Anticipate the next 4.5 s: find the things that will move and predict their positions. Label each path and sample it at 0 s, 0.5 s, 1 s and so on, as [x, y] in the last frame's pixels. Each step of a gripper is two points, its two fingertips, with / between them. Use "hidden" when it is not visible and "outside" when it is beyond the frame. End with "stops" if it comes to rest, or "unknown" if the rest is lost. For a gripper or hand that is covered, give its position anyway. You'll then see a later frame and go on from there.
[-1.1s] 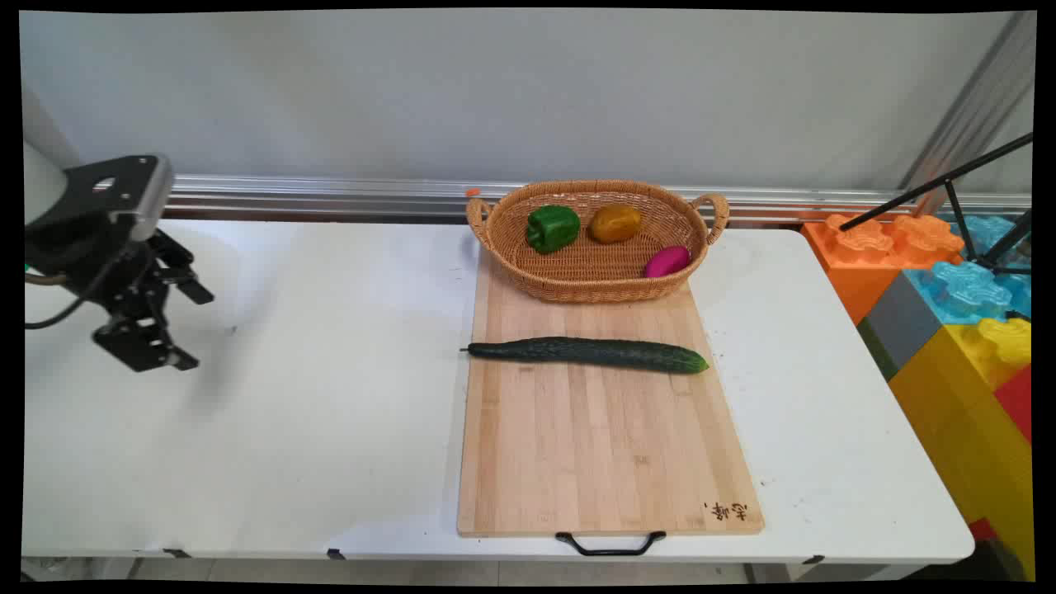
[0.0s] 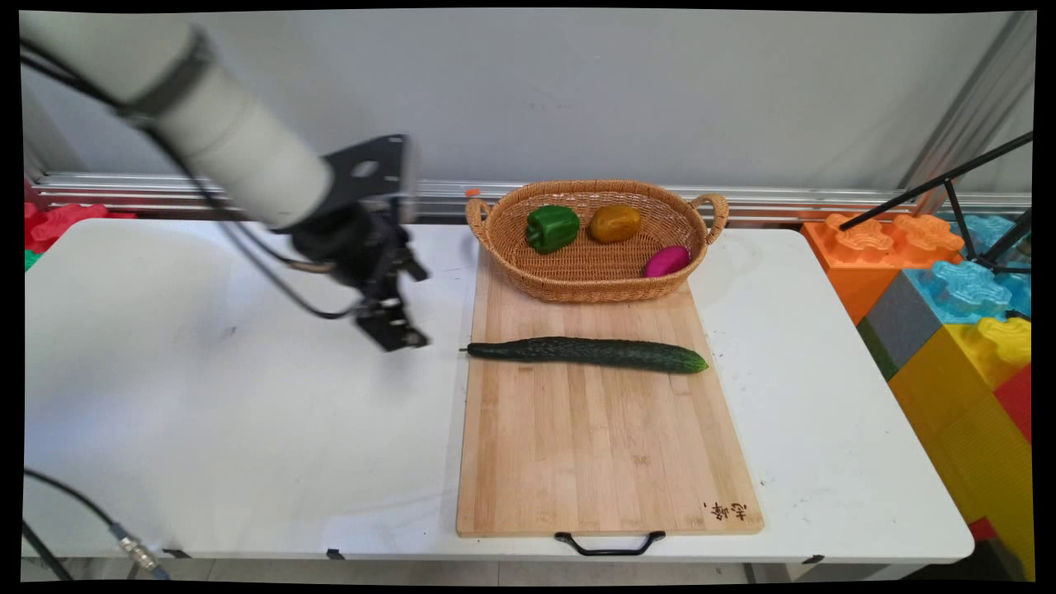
green cucumber: [591, 353] [591, 353] [591, 353] [591, 353] [593, 355] [604, 350] [635, 301] [659, 231] [648, 213] [640, 238]
black robot gripper: [421, 343]/[424, 276] [523, 343]/[523, 276] [572, 346]/[570, 283] [593, 366]/[591, 305] [604, 371]/[601, 327] [615, 361]/[613, 336] [646, 311]/[643, 289] [670, 242]/[665, 221] [658, 226]/[655, 205] [647, 251]/[648, 228]

